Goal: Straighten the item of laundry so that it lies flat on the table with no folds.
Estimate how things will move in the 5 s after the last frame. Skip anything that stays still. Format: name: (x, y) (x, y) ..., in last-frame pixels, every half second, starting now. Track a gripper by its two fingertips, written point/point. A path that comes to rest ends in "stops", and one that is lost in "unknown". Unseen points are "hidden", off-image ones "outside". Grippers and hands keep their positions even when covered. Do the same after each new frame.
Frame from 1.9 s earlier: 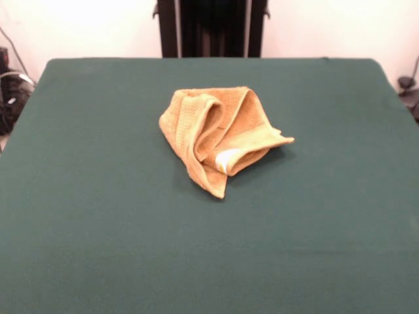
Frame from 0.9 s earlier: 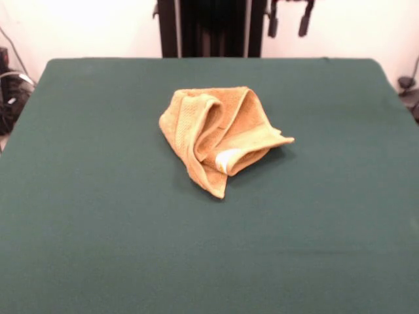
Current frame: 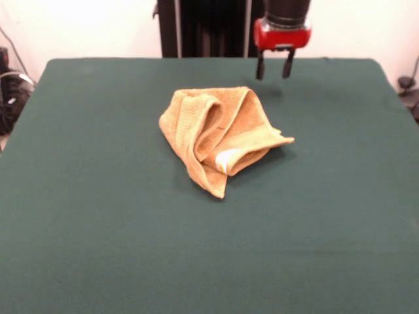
gripper: (283, 76)/(264, 77) (273, 78)/(255, 79) (276, 70)/(258, 71) (287, 30)/(267, 30) (292, 16)/(271, 17) (292, 17)/(271, 18) (292, 19)/(270, 19) (293, 35)/(271, 36) (294, 58)/(270, 58) (287, 87)/(262, 87) (283, 103)/(258, 103)

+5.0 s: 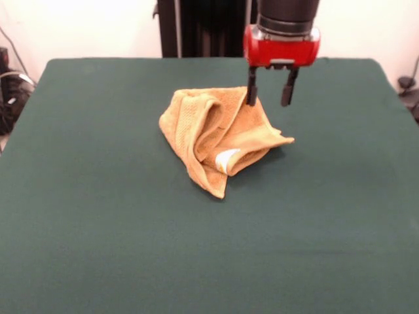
orange towel: (220, 133) (220, 133) (220, 133) (220, 133) (219, 134) (219, 135) (211, 135) (185, 135) (151, 133) (145, 133) (146, 132)
gripper: (283, 104)/(258, 104) (283, 109)/(257, 109) (283, 110)/(258, 110) (275, 118)/(251, 118) (265, 133)/(243, 133) (265, 133)/(243, 133) (262, 132)/(240, 132) (214, 132)/(192, 131) (176, 130)/(154, 129) (177, 131)/(155, 130) (180, 127)/(157, 126)

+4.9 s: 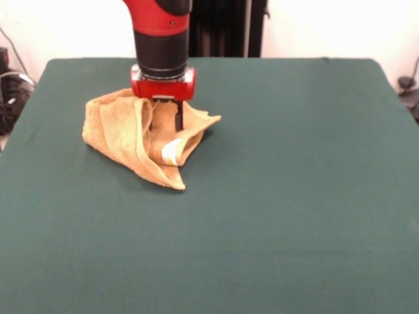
gripper: (178, 129)/(156, 128) (188, 113)/(164, 112) (197, 112)/(173, 112) (195, 113)/(171, 112) (187, 112)/(163, 112) (171, 113)/(146, 112) (164, 128)/(141, 128) (162, 141)/(139, 141) (162, 141)/(139, 141) (159, 136)/(135, 136) (134, 118)/(107, 117)

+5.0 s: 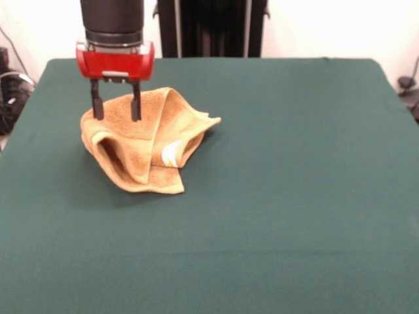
orange towel: (143, 137) (143, 137) (144, 138) (144, 139) (143, 139) (140, 141) (137, 147) (136, 152) stops
gripper: (134, 118)/(107, 117) (134, 120)/(107, 119) (143, 130)/(118, 130) (145, 134)/(120, 133) (140, 136)/(114, 135) (112, 142)/(86, 140) (101, 161)/(74, 159) (106, 177)/(80, 176) (108, 182)/(82, 181) (108, 182)/(82, 181) (108, 174)/(81, 173)

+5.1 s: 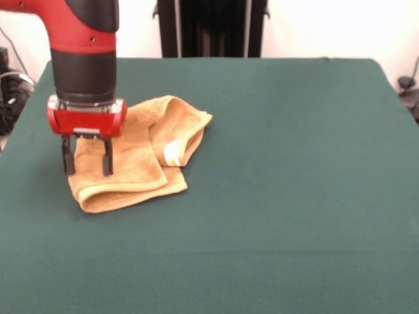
gripper: (108, 174)/(81, 173) (130, 129)/(98, 127) (168, 104)/(137, 102) (189, 117)/(161, 115) (190, 128)/(163, 126) (186, 132)/(159, 130) (183, 131)/(158, 128) (197, 132)/(171, 129) (211, 133)/(185, 130) (207, 136)/(182, 134) (188, 141)/(163, 139)

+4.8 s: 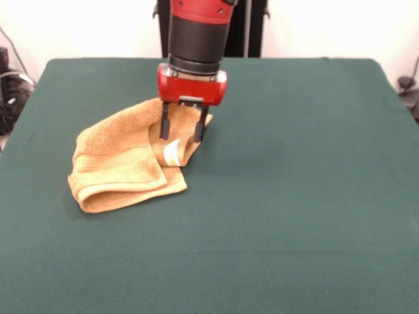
gripper: (198, 140)/(173, 138) (176, 140)/(152, 138) (162, 138)/(137, 134) (153, 136)/(128, 132) (153, 137)/(128, 133) (147, 139)/(122, 136) (150, 141)/(125, 138) (146, 143)/(122, 140) (145, 154)/(121, 152) (143, 157)/(119, 156) (142, 157)/(118, 157)

